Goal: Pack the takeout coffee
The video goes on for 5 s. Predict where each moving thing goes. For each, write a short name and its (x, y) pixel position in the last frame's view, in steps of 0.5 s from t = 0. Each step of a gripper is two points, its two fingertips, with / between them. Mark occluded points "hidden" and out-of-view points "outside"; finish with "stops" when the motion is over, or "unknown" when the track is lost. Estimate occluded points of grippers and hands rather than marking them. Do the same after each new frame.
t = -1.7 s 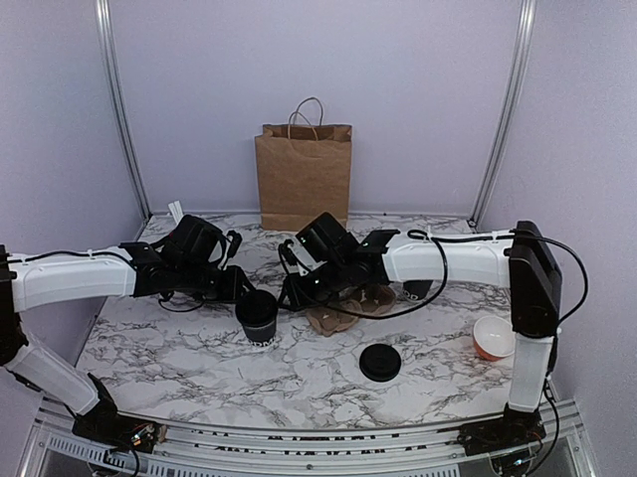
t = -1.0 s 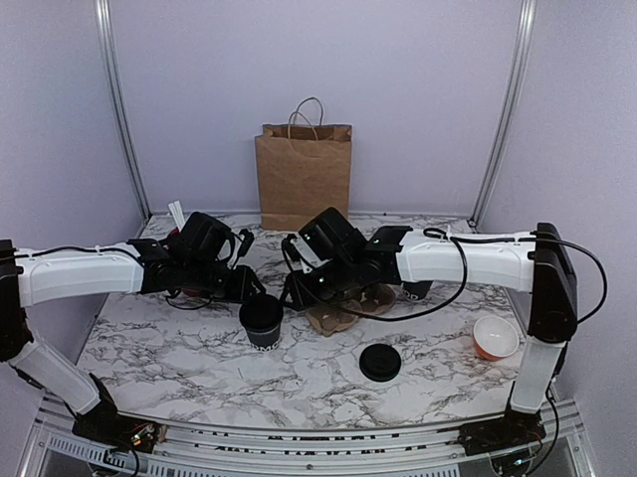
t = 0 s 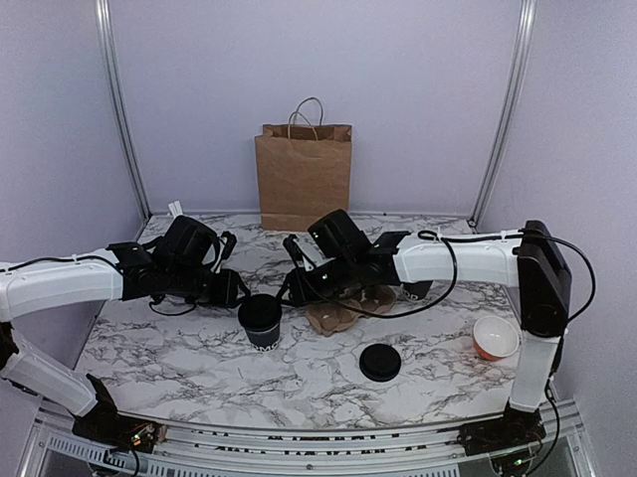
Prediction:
robot's left gripper: (237, 296)/(249, 296) (241, 303)/(251, 304) (244, 302)/(253, 302) (244, 301)/(253, 301) (244, 301)/(253, 301) (244, 298)/(253, 298) (240, 290)/(252, 290) (230, 312)/(240, 313) (231, 316)/(240, 316) (233, 317)/(242, 317) (237, 317)/(245, 317)
robot's right gripper: (278, 299)/(290, 298) (279, 301)/(289, 300) (280, 304)/(288, 303) (278, 309)/(282, 308) (278, 308)/(284, 307) (277, 307)/(285, 305) (283, 291)/(290, 290) (281, 292)/(288, 291) (278, 294)/(287, 292) (266, 299)/(274, 297) (267, 305)/(276, 302)

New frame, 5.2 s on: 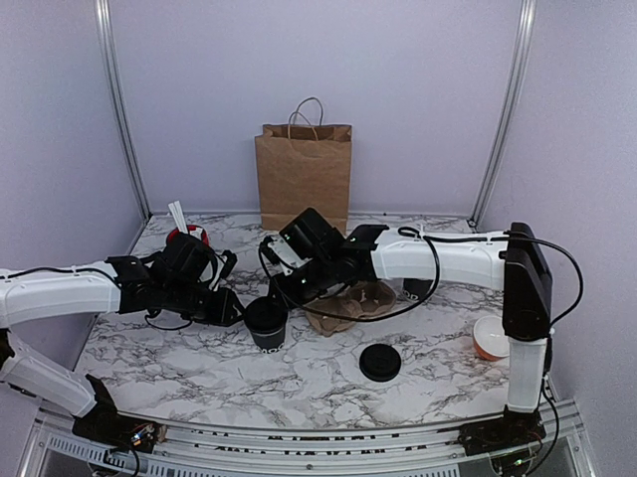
black lidded coffee cup: (266, 324) (271, 324) (272, 324) (275, 329) (275, 329) (275, 329) (278, 327) (283, 323) stops
robot's left gripper: (237, 317)/(246, 317) (244, 317)/(252, 318) (246, 312)/(253, 313) (249, 310)/(257, 312) (241, 308)/(249, 310) (243, 331)/(252, 332) (250, 330)/(259, 331) (251, 320)/(259, 321) (248, 312)/(257, 312) (253, 316)/(262, 316) (257, 319)/(265, 319)
robot's right gripper: (268, 305)/(276, 302) (269, 306)/(278, 303) (270, 305)/(279, 302) (271, 298)/(283, 295) (279, 290)/(291, 287) (281, 302)/(292, 297) (279, 304)/(290, 299) (284, 306)/(296, 301) (286, 302)/(300, 298) (294, 303)/(304, 300) (294, 304)/(301, 302)

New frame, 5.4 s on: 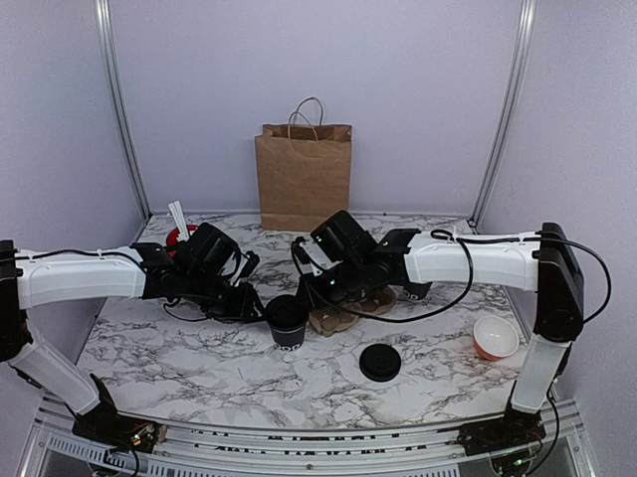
robot's left gripper: (258, 318)/(266, 318) (258, 318)/(267, 318) (259, 318)/(268, 318) (260, 317)/(268, 318) (262, 317)/(270, 318) (265, 317)/(272, 318) (265, 316)/(273, 317) (266, 314)/(274, 315) (267, 314)/(274, 314) (267, 313)/(275, 314) (269, 308)/(277, 309)

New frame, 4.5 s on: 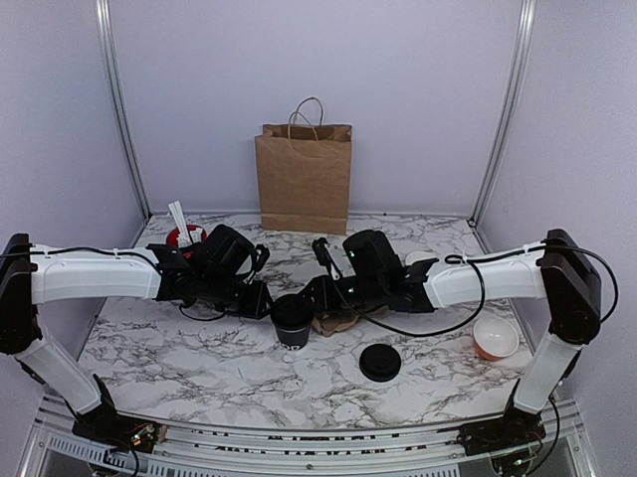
robot's left gripper: (267, 313)/(275, 314) (268, 308)/(276, 310) (267, 309)/(275, 311) (264, 308)/(273, 310) (262, 322)/(271, 324) (269, 330)/(277, 332) (268, 327)/(277, 329) (270, 309)/(278, 311) (270, 300)/(279, 302) (256, 311)/(265, 312) (252, 325)/(261, 326)
robot's right gripper: (296, 304)/(304, 304) (297, 302)/(307, 302) (295, 299)/(305, 298) (301, 301)/(311, 300) (313, 296)/(324, 294) (316, 312)/(325, 311) (313, 316)/(322, 314) (314, 314)/(325, 312) (317, 316)/(328, 313) (321, 317)/(332, 314) (320, 339)/(328, 335)

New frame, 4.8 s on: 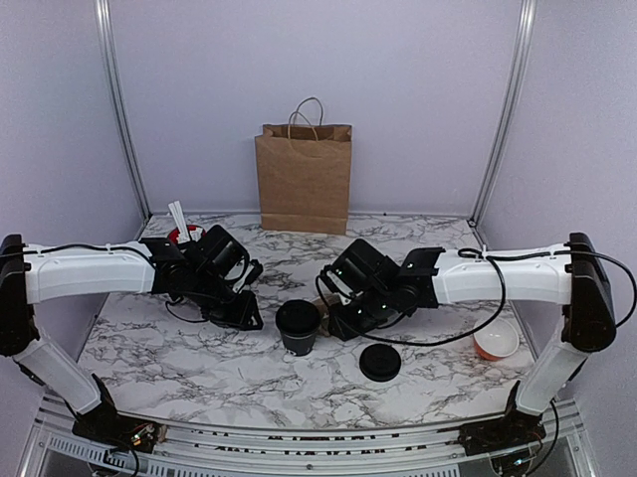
black lidded coffee cup: (298, 327) (290, 323) (279, 315) (272, 308) (272, 308) (275, 311) (277, 314) stops
robot's left gripper: (252, 326)/(261, 327) (248, 322)/(257, 322) (244, 318)/(253, 319) (237, 307)/(245, 306) (242, 303)/(251, 301) (246, 304)/(254, 302) (248, 305)/(256, 303) (251, 300)/(260, 299) (251, 300)/(260, 299) (251, 301)/(257, 300) (256, 284)/(257, 284)
robot's right gripper: (329, 331)/(339, 328) (307, 348)/(315, 344) (277, 340)/(284, 336) (260, 326)/(270, 321) (286, 279)/(300, 277) (282, 291)/(294, 289) (282, 291)/(294, 288) (284, 290)/(299, 286) (283, 298)/(297, 294) stops

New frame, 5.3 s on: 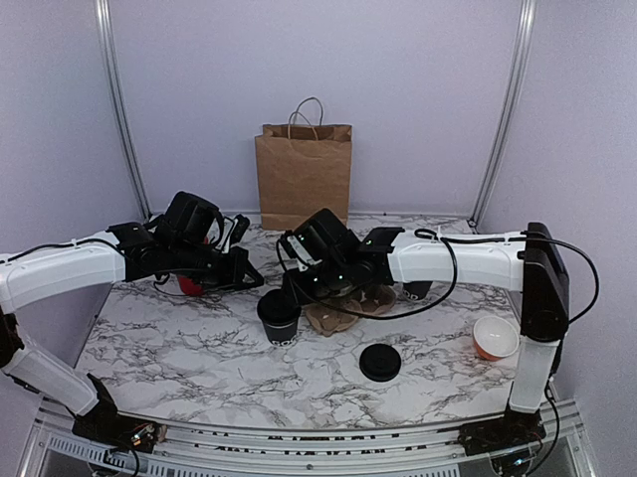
robot's left gripper: (262, 282)/(262, 282) (269, 292)/(269, 292) (273, 290)/(273, 290) (274, 300)/(274, 300) (270, 294)/(270, 294) (272, 289)/(272, 289) (276, 305)/(276, 305) (270, 297)/(270, 297) (248, 307)/(250, 305) (252, 311)/(255, 310) (257, 315)/(259, 314)

